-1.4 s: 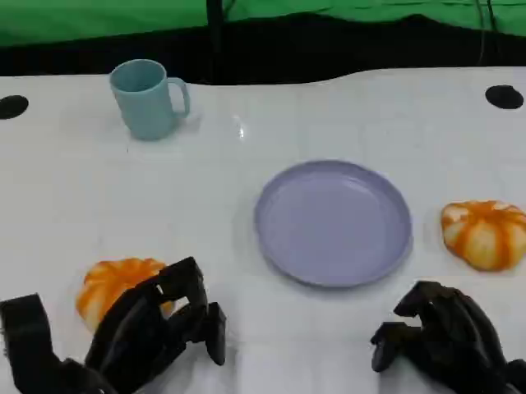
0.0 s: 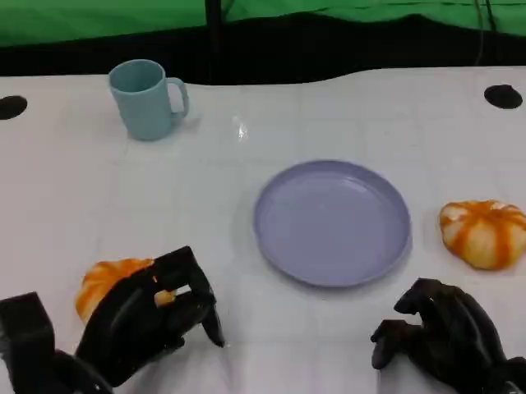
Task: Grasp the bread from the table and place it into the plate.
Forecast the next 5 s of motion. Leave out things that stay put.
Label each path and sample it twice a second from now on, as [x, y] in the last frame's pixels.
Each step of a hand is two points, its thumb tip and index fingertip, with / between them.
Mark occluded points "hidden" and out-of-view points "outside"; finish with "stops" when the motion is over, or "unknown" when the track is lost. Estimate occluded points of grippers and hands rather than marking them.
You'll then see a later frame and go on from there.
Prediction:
orange striped bread roll: [125, 296] [125, 296] [125, 296] [125, 296] [125, 296] [125, 296] [124, 289] [123, 276] [128, 265] [142, 237] [177, 202]
left black robot hand: [221, 345]/[210, 312] [201, 333]/[208, 277] [180, 322]/[205, 242] [164, 329]/[184, 244] [148, 337]/[164, 245] [144, 330]/[154, 263] [142, 320]/[151, 263] [147, 305]/[152, 249] [155, 292]/[158, 240] [176, 263]/[175, 210] [210, 230]/[211, 176]

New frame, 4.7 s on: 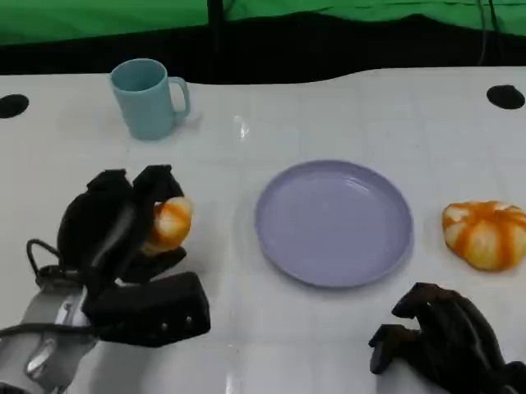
orange striped bread roll: [148, 226] [196, 186] [255, 176] [295, 187] [317, 201] [328, 212] [335, 218] stops
left black robot hand: [184, 252]/[182, 199] [227, 215]/[230, 161] [285, 204]/[293, 152] [318, 217]/[332, 165] [333, 230]/[354, 179] [332, 239]/[360, 177] [325, 238]/[362, 155] [302, 241]/[342, 160] [290, 242]/[337, 160] [292, 261]/[314, 199] [258, 302]/[258, 261]
right black robot hand: [376, 373]/[394, 313] [376, 378]/[393, 318] [377, 379]/[394, 320] [376, 382]/[393, 321] [374, 383]/[391, 322] [373, 383]/[390, 323] [373, 382]/[390, 323] [373, 383]/[390, 324] [373, 382]/[390, 323] stops

